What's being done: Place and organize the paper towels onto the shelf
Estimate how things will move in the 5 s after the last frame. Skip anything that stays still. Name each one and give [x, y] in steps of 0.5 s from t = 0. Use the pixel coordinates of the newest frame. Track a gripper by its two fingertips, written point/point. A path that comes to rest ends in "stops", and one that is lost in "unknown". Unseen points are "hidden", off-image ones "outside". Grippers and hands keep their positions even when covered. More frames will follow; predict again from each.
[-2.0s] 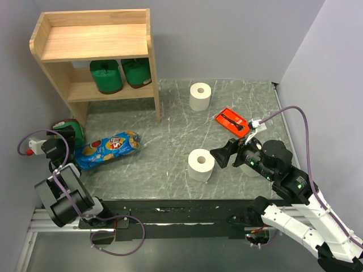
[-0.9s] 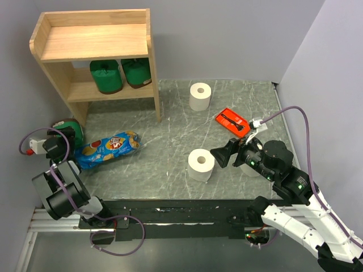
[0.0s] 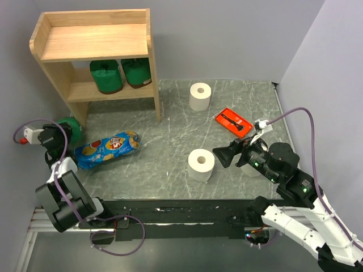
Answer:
green wrapped paper roll: [67, 131] [73, 140] [73, 141] [72, 140] stops
robot's left gripper: [63, 130]/[65, 123] [62, 133]/[65, 124] [69, 144]/[73, 129] [66, 145]/[70, 128] [72, 152]/[75, 135] [70, 148]/[73, 132] [70, 146]/[73, 131] [71, 145]/[74, 129] [72, 146]/[75, 130] stops

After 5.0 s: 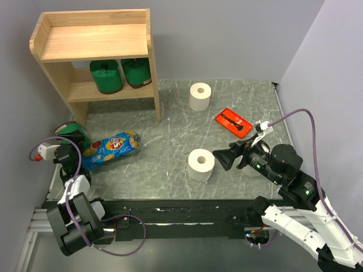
robot's left gripper: [74, 145]/[77, 130] [75, 146]/[78, 130] [74, 148]/[78, 131] [75, 147]/[79, 132] [74, 142]/[77, 132] [66, 131]/[69, 125] [66, 132]/[76, 121] [72, 132]/[89, 132] [66, 134]/[83, 137] [65, 137]/[82, 142] [65, 134]/[80, 141]
robot's right gripper: [213, 151]/[229, 144] [212, 150]/[227, 143] [210, 147]/[226, 140] [209, 147]/[225, 140] [206, 146]/[223, 139] [209, 145]/[225, 138] [214, 148]/[230, 140] [211, 149]/[227, 141] [204, 153]/[219, 144] [207, 152]/[222, 143] [208, 153]/[223, 143]

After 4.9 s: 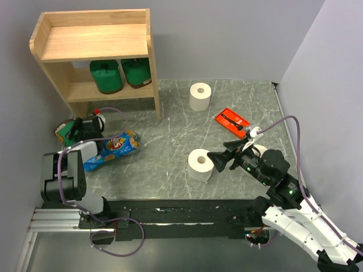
green wrapped paper roll: [71, 134] [69, 133] [68, 131] [70, 125] [81, 113] [82, 99] [81, 90] [82, 87] [79, 82] [77, 79] [77, 79]
robot's left gripper: [66, 135]/[81, 142] [66, 134]/[76, 139] [68, 131]/[74, 135] [65, 123]/[72, 125] [75, 118]/[83, 118] [65, 100]/[73, 99] [69, 93]/[76, 91] [71, 92]/[78, 89] [62, 85]/[80, 78] [59, 85]/[79, 78] [77, 95]/[80, 94]
robot's right gripper: [208, 153]/[223, 143] [206, 154]/[222, 145] [208, 154]/[224, 145] [217, 157]/[233, 147] [224, 159]/[239, 149] stops

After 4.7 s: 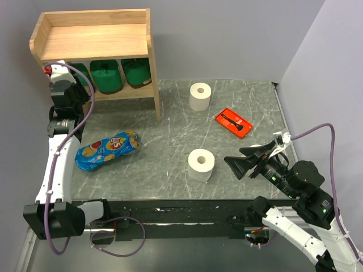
white paper towel roll: [201, 165] [201, 165] [201, 165] [201, 165] [201, 165] [201, 165] [201, 165] [201, 165] [190, 149] [161, 112] [100, 56]
robot's left gripper: [70, 91]/[80, 88] [75, 92]/[79, 91] [77, 89]/[81, 87] [66, 94]/[88, 88] [118, 126]/[135, 124] [157, 141]/[175, 144] [183, 153]/[200, 159] [186, 156]/[200, 161] [189, 158]/[196, 160] [145, 110]/[154, 110] [80, 56]/[90, 53]
robot's right gripper: [225, 156]/[240, 148] [222, 155]/[237, 147] [218, 153]/[234, 145] [213, 153]/[230, 148] [217, 160]/[236, 161] [224, 163]/[243, 165] [228, 164]/[246, 166] [230, 165]/[249, 167] stops

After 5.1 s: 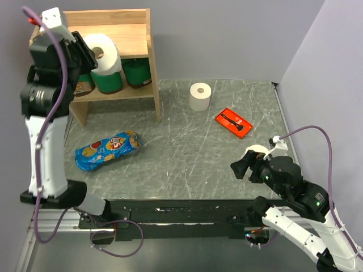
white paper towel roll: [100, 54] [99, 40] [102, 29] [111, 26] [119, 23] stops
robot's left gripper: [82, 55]/[92, 52] [83, 43]/[92, 40] [85, 31]/[94, 28] [96, 26]/[107, 22] [95, 27]/[112, 21] [101, 90]/[121, 89] [113, 129]/[131, 130] [110, 127]/[128, 125] [107, 127]/[125, 126] stops
robot's right gripper: [232, 164]/[251, 166] [233, 165]/[251, 167] [234, 166]/[252, 167] [234, 165]/[253, 167] [233, 163]/[252, 165] [232, 155]/[254, 159] [238, 147]/[257, 150] [243, 144]/[261, 149] [240, 147]/[257, 151] stops

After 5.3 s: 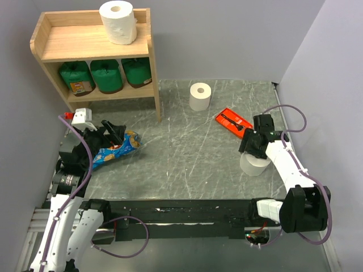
white paper towel roll: [255, 161] [228, 154] [184, 153] [168, 154] [168, 154] [168, 154] [168, 154] [132, 118] [85, 70] [73, 49] [62, 35]
robot's left gripper: [105, 127]/[124, 125] [104, 127]/[123, 125] [100, 128]/[120, 125] [105, 133]/[124, 129] [138, 138]/[158, 139] [154, 145]/[170, 148] [157, 147]/[166, 149] [143, 129]/[151, 129] [67, 74]/[79, 70] [65, 53]/[77, 48] [47, 40]/[57, 34]
robot's right gripper: [242, 151]/[256, 156] [221, 149]/[229, 149] [161, 146]/[169, 143] [159, 149]/[174, 143] [193, 162]/[213, 156] [209, 160]/[228, 157] [210, 160]/[230, 156] [210, 160]/[230, 156] [210, 162]/[229, 157] [215, 162]/[234, 158] [220, 162]/[239, 158]

